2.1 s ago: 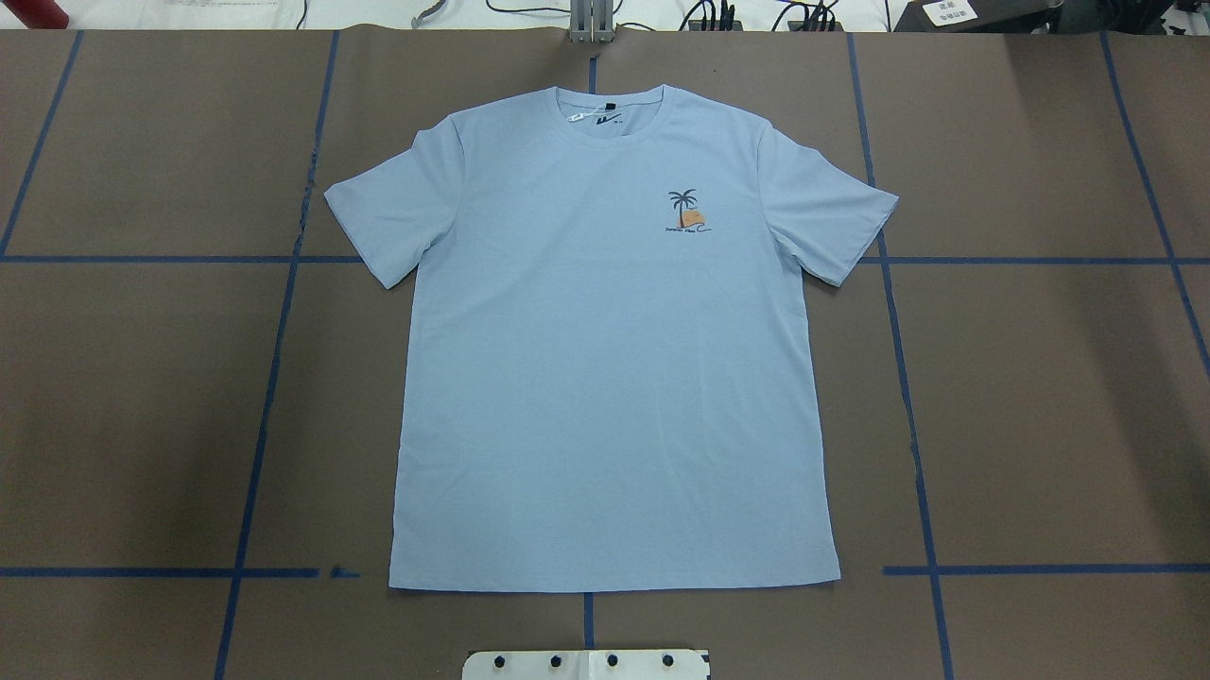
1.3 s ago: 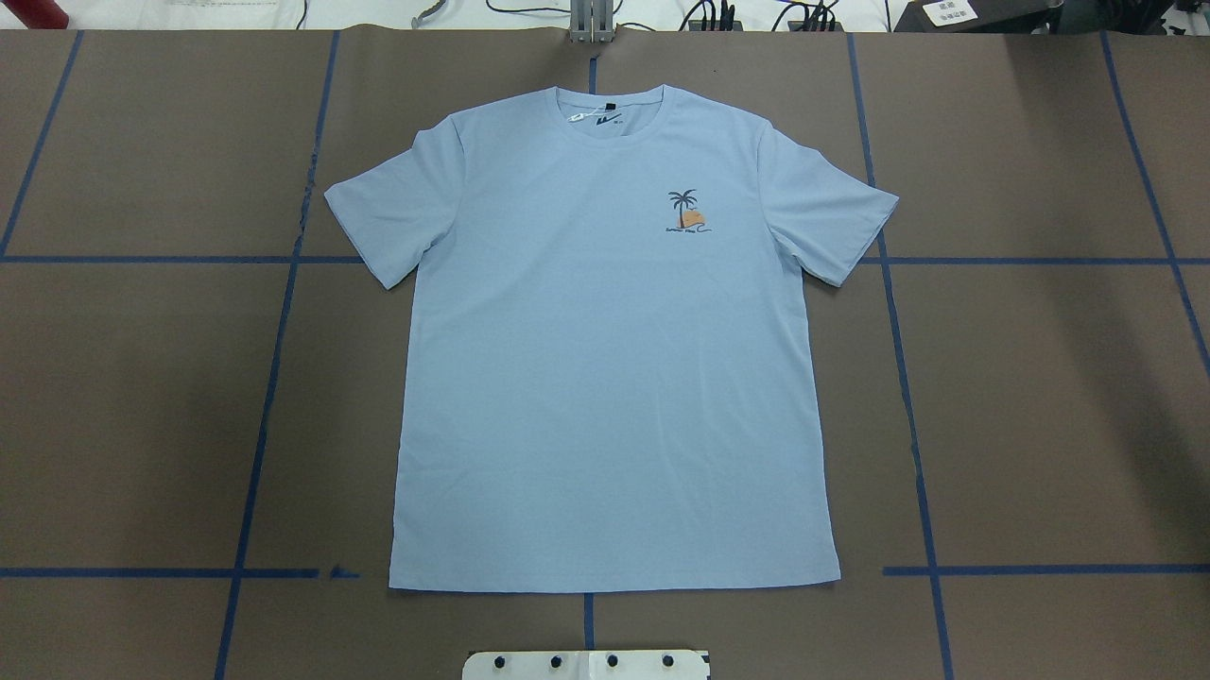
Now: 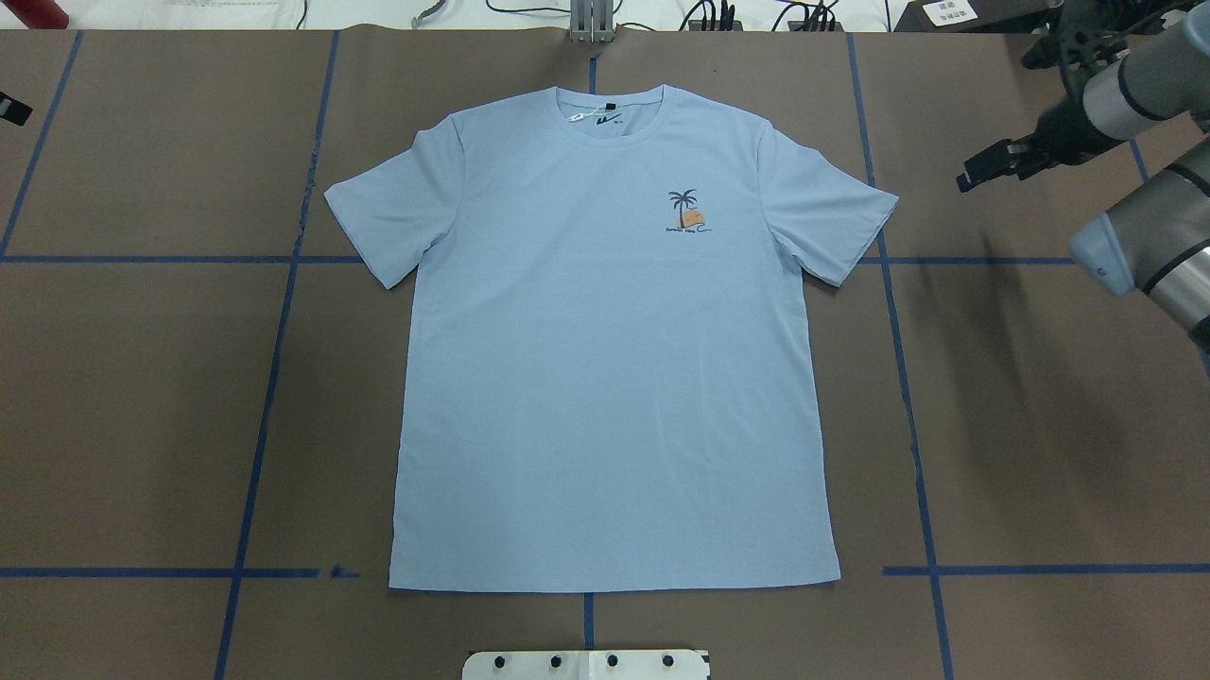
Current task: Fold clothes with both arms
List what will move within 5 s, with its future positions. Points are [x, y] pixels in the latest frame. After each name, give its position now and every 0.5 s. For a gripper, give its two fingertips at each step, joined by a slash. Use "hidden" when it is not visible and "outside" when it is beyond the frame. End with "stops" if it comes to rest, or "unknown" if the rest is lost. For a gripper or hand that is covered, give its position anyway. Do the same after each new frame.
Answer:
robot's left gripper: outside/[26, 118] outside/[41, 123] outside/[40, 124] outside/[40, 123] outside/[41, 123] outside/[41, 123] outside/[39, 121] outside/[38, 117] outside/[50, 107] [82, 71]/[149, 90] [244, 138]/[310, 139]
robot's right gripper: [956, 187]/[1011, 175] [892, 191]/[947, 177] [867, 195]/[921, 181] [862, 209]/[910, 196] [872, 207]/[887, 203] [867, 189]/[868, 189] [784, 171]/[785, 171] [692, 154]/[693, 154] [675, 147]/[694, 143] [658, 150]/[722, 147] [751, 165]/[827, 163]

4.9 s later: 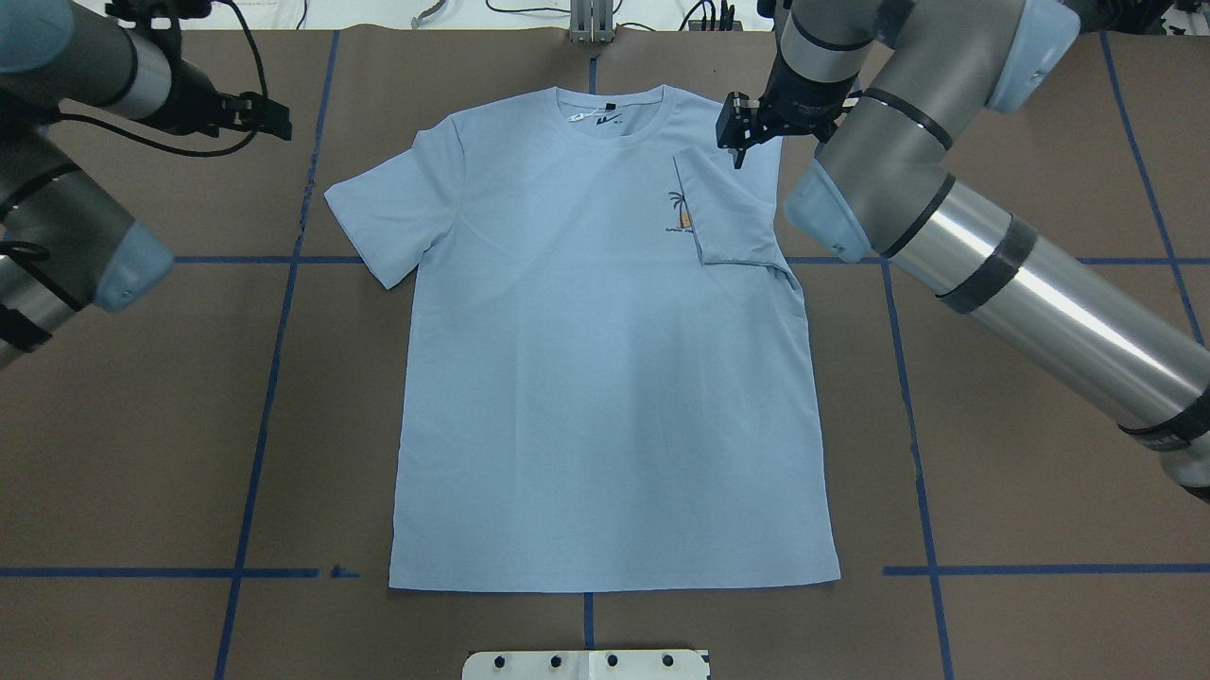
robot's left gripper: [221, 129]/[287, 133] [294, 163]/[355, 160] [307, 178]/[364, 175] [315, 192]/[364, 190] [331, 192]/[355, 191] [360, 187]/[360, 187] [476, 182]/[477, 182] [555, 202]/[559, 200] [528, 206]/[574, 191] [422, 267]/[489, 256] [341, 304]/[417, 298]
robot's right gripper: [737, 164]/[811, 162] [785, 171]/[863, 168] [791, 178]/[869, 175] [792, 178]/[869, 175] [791, 178]/[868, 175] [792, 180]/[870, 177] [794, 184]/[871, 181] [795, 196]/[869, 193] [793, 208]/[866, 205] [771, 335]/[848, 338] [755, 502]/[831, 510]

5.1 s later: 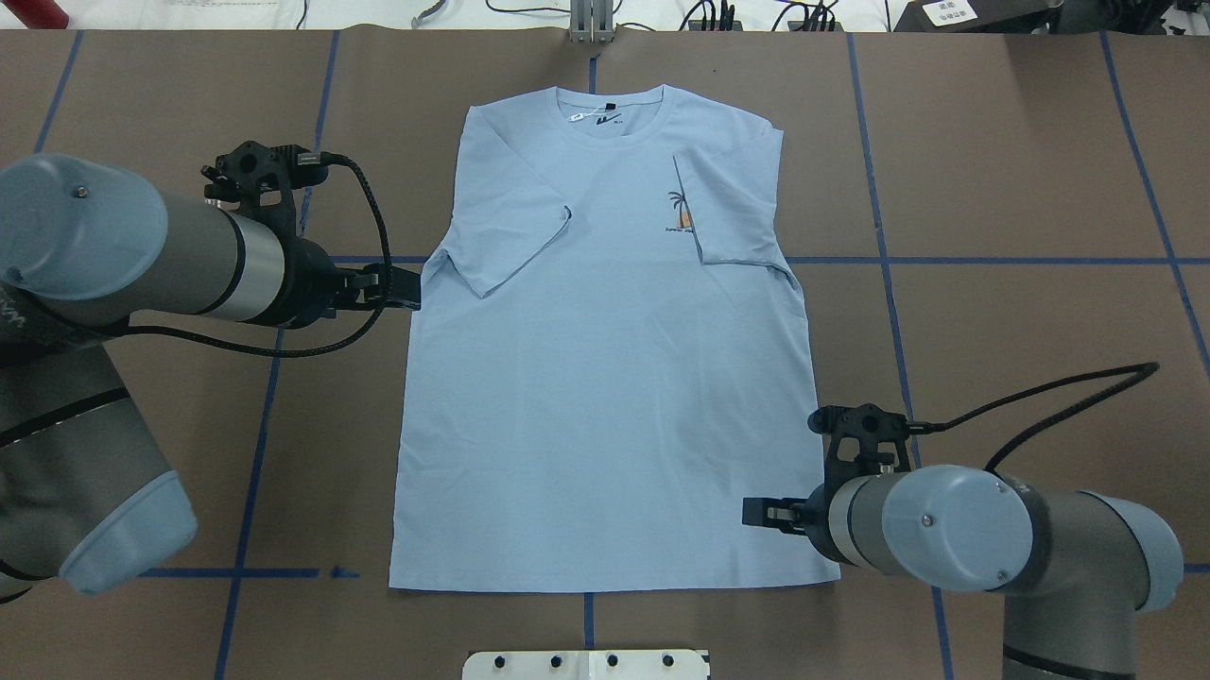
robot's left gripper: [339, 306]/[416, 299] [333, 309]/[411, 303] [334, 308]/[412, 302] [334, 308]/[412, 302] [332, 308]/[410, 302] [332, 309]/[410, 303] [346, 409]/[423, 399] [372, 532]/[448, 511] [370, 567]/[444, 544] [373, 566]/[436, 546] [383, 564]/[425, 551]
robot's right gripper: [759, 511]/[834, 519] [783, 554]/[858, 561] [801, 564]/[847, 568] [812, 567]/[850, 571] [818, 573]/[839, 575] [823, 567]/[825, 567] [817, 547]/[818, 547] [814, 528]/[815, 528] [814, 521]/[815, 521] stops

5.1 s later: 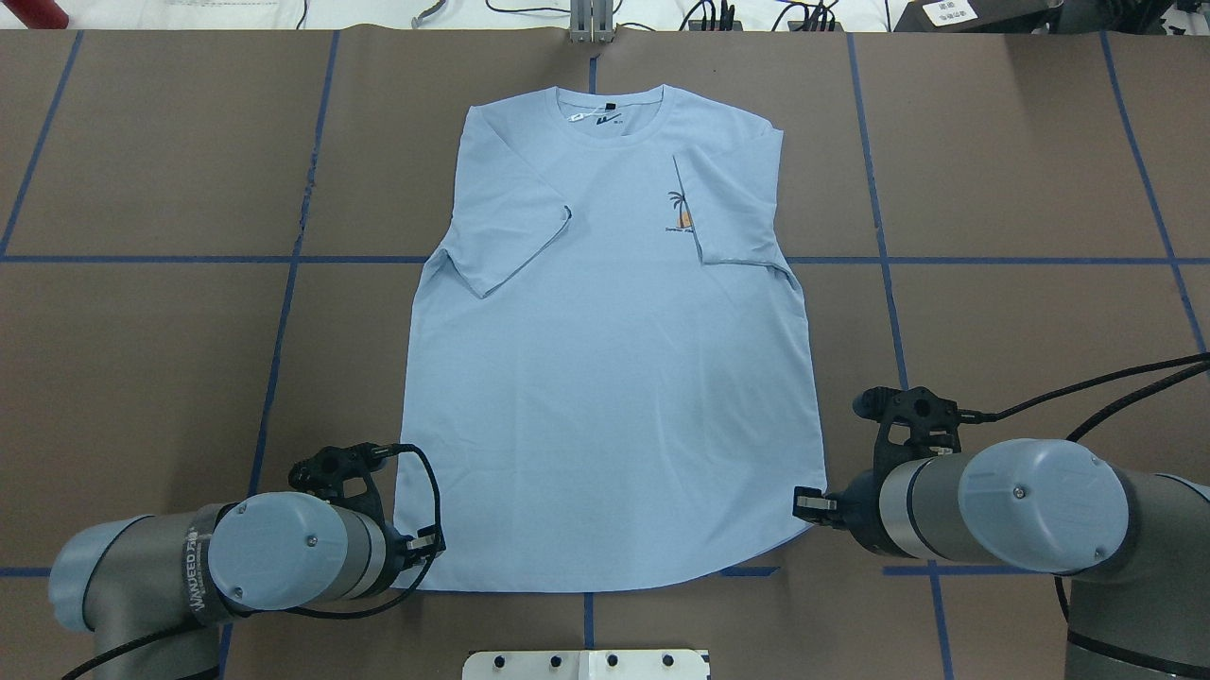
light blue t-shirt: [613, 349] [613, 349] [613, 362] [613, 402] [613, 441] [608, 414] [603, 371] [598, 346] [593, 321] [585, 301] [586, 293]
robot's left gripper: [384, 564]/[424, 552] [403, 562]/[412, 559] [404, 568]/[406, 568] [382, 597]/[384, 597] outside [395, 678]/[396, 678] [385, 507]/[386, 507] [372, 378]/[373, 378] [392, 286]/[393, 286] [370, 217]/[371, 217] [378, 208]/[379, 208]
robot's right gripper: [816, 514]/[817, 514] [816, 513]/[817, 513] [822, 511]/[823, 511] [851, 536]/[852, 536] [881, 628]/[882, 628] [886, 566]/[887, 567] [861, 431]/[862, 431] [802, 301]/[803, 301] [782, 211]/[783, 212] [773, 187]/[774, 187] [764, 174]/[765, 174]

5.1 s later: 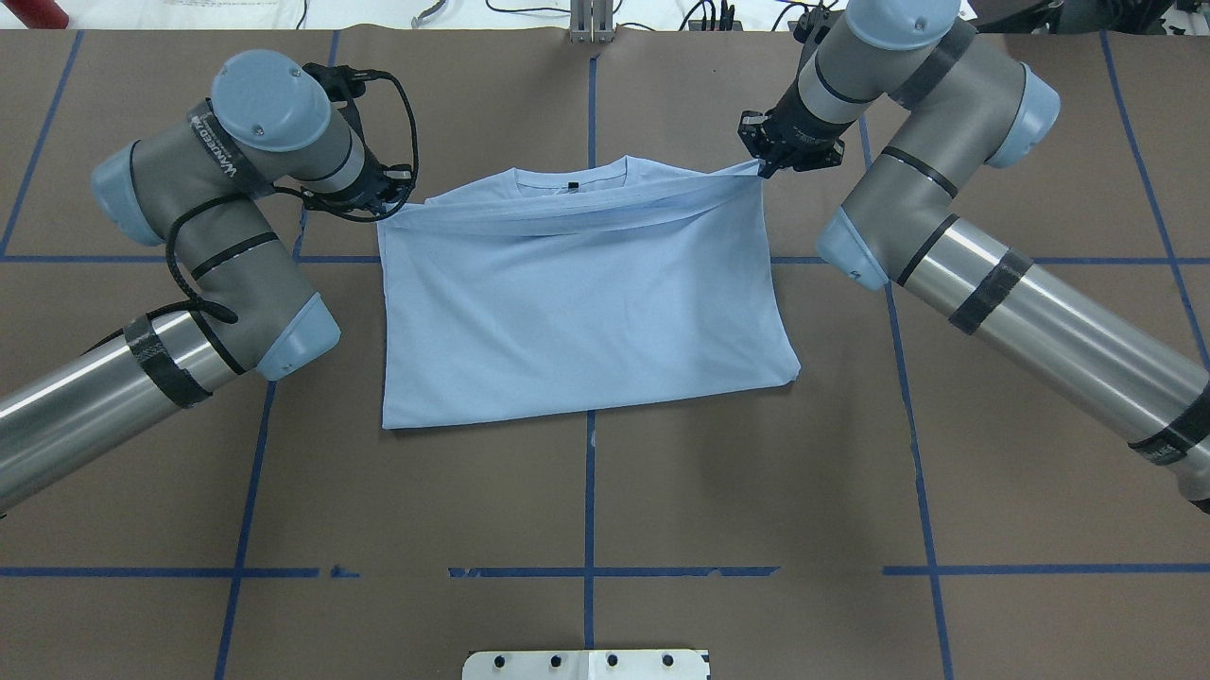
light blue t-shirt: [586, 293] [587, 293] [588, 293] [588, 293] [588, 293] [588, 293] [588, 293] [588, 293] [593, 297] [686, 384] [726, 434]
robot's left gripper: [380, 207]/[381, 207] [393, 200]/[394, 200] [396, 203]/[397, 203] [370, 208]/[410, 201] [357, 201]/[425, 188] [360, 205]/[429, 192] [362, 204]/[431, 191] [365, 207]/[434, 194] [367, 208]/[436, 195] [371, 211]/[440, 198] [387, 242]/[455, 228]
robot's right gripper: [763, 172]/[764, 172] [761, 167]/[762, 167] [764, 172]/[765, 172] [752, 185]/[789, 195] [745, 206]/[806, 221] [764, 299]/[828, 310] [753, 347]/[815, 355] [770, 360]/[794, 362] [793, 371]/[794, 371] [878, 504]/[880, 504] [911, 659]/[916, 658]

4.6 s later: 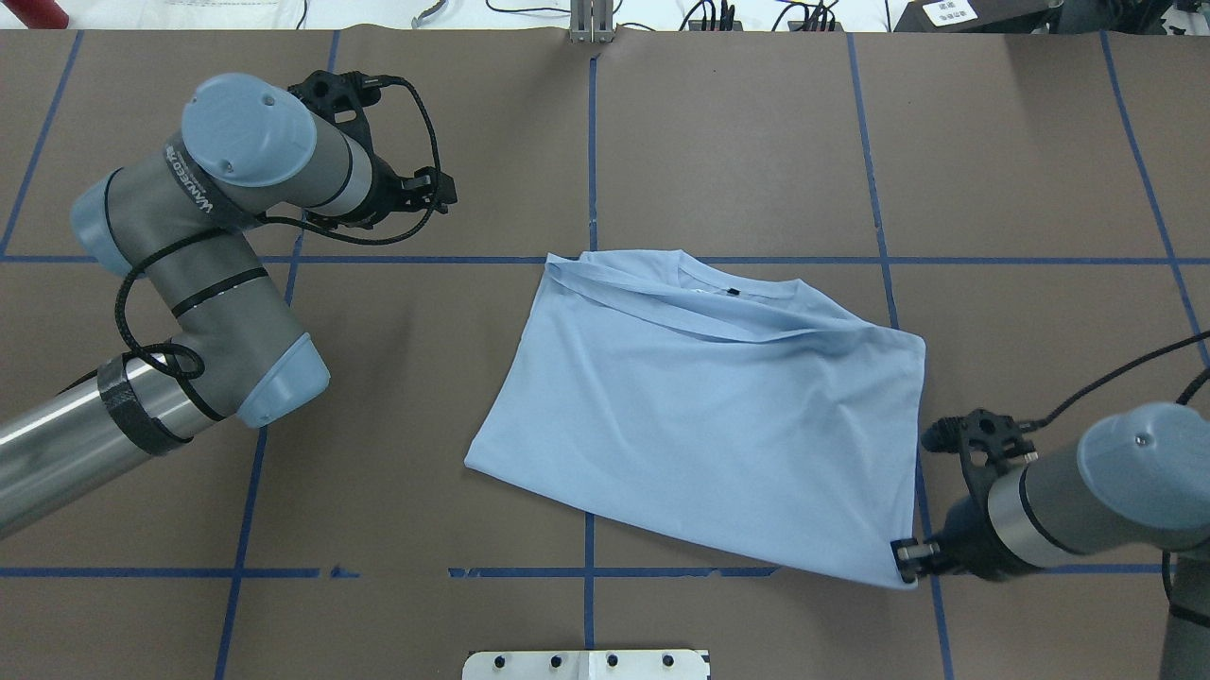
light blue t-shirt: [715, 410] [730, 442] [741, 465] [741, 465] [741, 465] [741, 465] [741, 464] [736, 459] [679, 416] [622, 371] [607, 331]
robot's left gripper: [374, 219]/[442, 205] [391, 246]/[459, 232] [429, 339]/[495, 316] [469, 502]/[529, 465] [476, 502]/[530, 465] [481, 494]/[528, 462] [503, 478]/[506, 476] [492, 453]/[493, 453] [462, 349]/[463, 349] [452, 223]/[453, 223] [489, 148]/[489, 147]
robot's right gripper: [897, 557]/[899, 557] [899, 662]/[923, 660] [830, 510]/[903, 515] [786, 374]/[857, 387] [788, 352]/[859, 366] [790, 345]/[861, 359] stops

